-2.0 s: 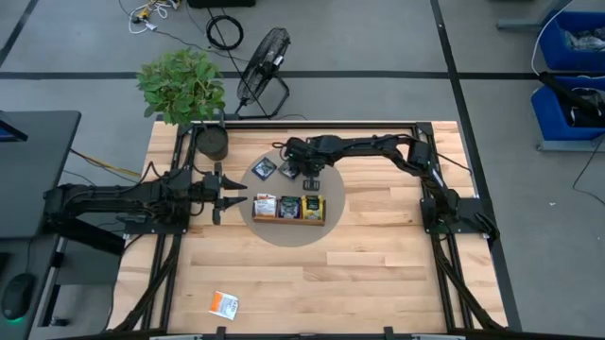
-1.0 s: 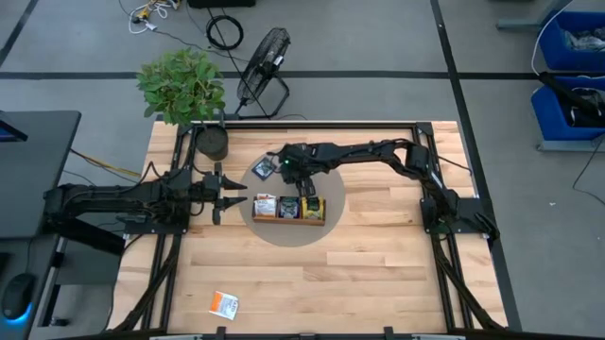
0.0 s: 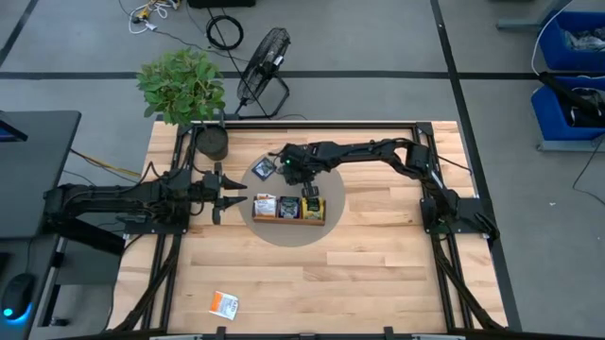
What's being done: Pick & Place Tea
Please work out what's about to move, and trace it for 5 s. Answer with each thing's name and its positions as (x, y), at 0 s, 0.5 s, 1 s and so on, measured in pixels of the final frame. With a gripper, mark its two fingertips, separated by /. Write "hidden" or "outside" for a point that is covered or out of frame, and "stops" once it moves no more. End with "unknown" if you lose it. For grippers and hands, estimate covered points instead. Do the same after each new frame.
robot's left gripper: (247, 187)/(247, 197) (247, 188)/(247, 197) (247, 188)/(247, 197) (246, 182)/(247, 191) (245, 176)/(247, 185) (251, 169)/(251, 169) (267, 158)/(267, 158) (283, 153)/(283, 153) (286, 162)/(286, 163) (290, 165)/(290, 177) (290, 169)/(289, 183)
robot's right gripper: (299, 176)/(299, 176) (286, 173)/(286, 173) (288, 166)/(288, 166) (291, 142)/(291, 142) (299, 129)/(299, 129) (312, 150)/(312, 150) (324, 161)/(324, 161) (332, 167)/(332, 167) (335, 171)/(335, 171) stops

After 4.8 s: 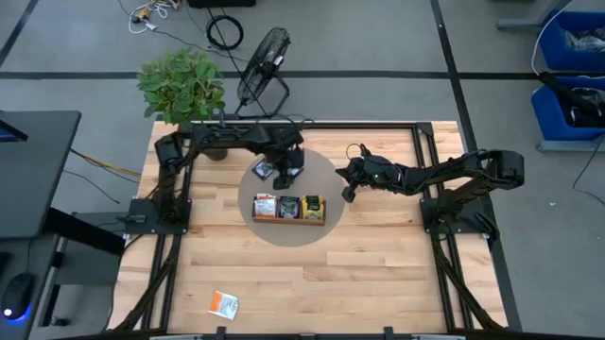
dark tea packet: (290, 170) hidden hidden hidden hidden hidden hidden (322, 190) stops
robot's left gripper: (292, 169)/(291, 183) (294, 171)/(292, 185) (294, 171)/(293, 180) (295, 172)/(294, 173) (295, 165)/(295, 165) (304, 181)/(304, 181) (316, 199)/(316, 199) (321, 202)/(321, 202) (323, 200)/(323, 200) (321, 198)/(321, 198) (316, 206)/(315, 209)
robot's right gripper: (336, 171)/(336, 171) (336, 172)/(336, 172) (336, 173)/(336, 173) (337, 173)/(337, 173) (336, 173)/(337, 172) (334, 168)/(334, 167) (331, 176)/(331, 172) (325, 188)/(324, 176) (320, 185)/(320, 175) (320, 183)/(320, 181) (320, 176)/(320, 176)

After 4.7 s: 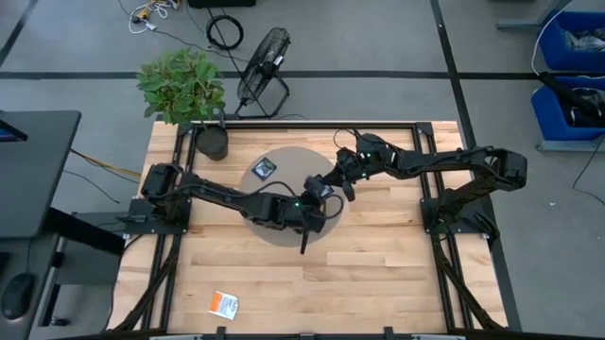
dark tea packet: (321, 188) (321, 187) (321, 187) (320, 186) (304, 189) (297, 189) (294, 189) (291, 194) (288, 199) stops
robot's left gripper: (321, 200)/(321, 200) (321, 213)/(319, 220) (308, 200)/(308, 207) (290, 185)/(291, 191) (290, 185)/(290, 191) (290, 184)/(290, 191) (290, 189)/(290, 190) (289, 194)/(289, 194) (283, 199)/(283, 199) stops
robot's right gripper: (320, 181)/(320, 180) (322, 171)/(322, 171) (333, 172)/(333, 172) (328, 186)/(328, 186) (310, 189)/(310, 189) (303, 189)/(303, 189) (301, 191)/(301, 191) (302, 193)/(302, 186) (309, 194)/(309, 178) stops

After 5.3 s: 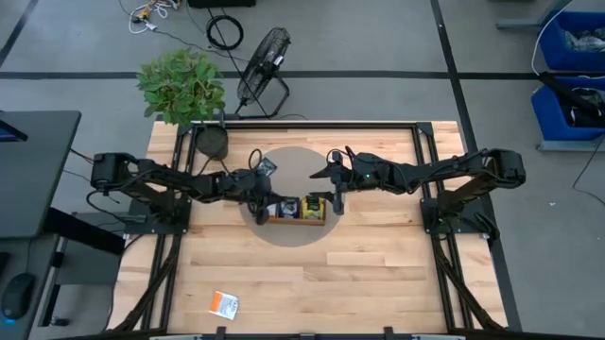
robot's left gripper: (283, 200)/(283, 200) (283, 198)/(283, 199) (283, 197)/(284, 199) (283, 183)/(284, 186) (268, 165)/(269, 167) (258, 151)/(263, 157) (263, 153)/(270, 160) (266, 152)/(272, 161) (262, 156)/(268, 165) (263, 159)/(267, 166) (263, 159)/(264, 160)

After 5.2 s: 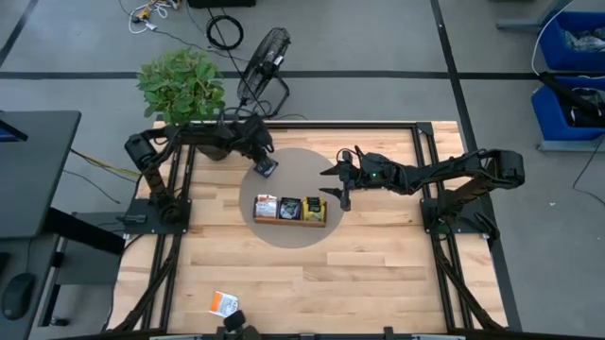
dark tea packet: (266, 166) (277, 161) (288, 161) (302, 165) (314, 170) (315, 170) (316, 169) (318, 173) (313, 182) (304, 197) (294, 204)
robot's left gripper: (265, 157)/(265, 157) (274, 150)/(274, 150) (288, 153)/(288, 153) (300, 157)/(300, 157) (312, 163)/(312, 163) (313, 163)/(313, 163) (320, 166)/(320, 167) (313, 178)/(313, 179) (286, 191)/(285, 192) (267, 193)/(267, 194) (258, 194)/(258, 195)
robot's right gripper: (319, 189)/(320, 174) (320, 189)/(321, 174) (321, 178)/(323, 164) (320, 175)/(322, 160) (322, 174)/(324, 161) (322, 170)/(322, 169) (324, 171)/(324, 171) (329, 171)/(329, 171) (323, 178)/(323, 178) (311, 193)/(311, 193) (297, 203)/(297, 203)

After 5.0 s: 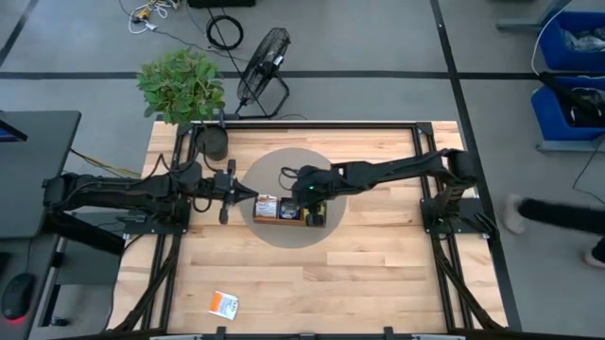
robot's left gripper: (258, 194)/(258, 195) (258, 195)/(258, 195) (258, 194)/(258, 195) (258, 192)/(258, 193) (258, 195)/(258, 195) (261, 219)/(259, 228) (251, 255)/(247, 265) (231, 281)/(228, 289) (235, 286)/(233, 296) (233, 295)/(231, 305) (233, 294)/(232, 303)
robot's right gripper: (297, 203)/(297, 203) (295, 204)/(295, 204) (295, 208)/(295, 208) (293, 214)/(292, 208) (290, 220)/(288, 208) (307, 215)/(306, 203) (315, 217)/(314, 205) (314, 208)/(314, 196) (316, 201)/(316, 190) (317, 203)/(318, 192) (317, 206)/(317, 195)

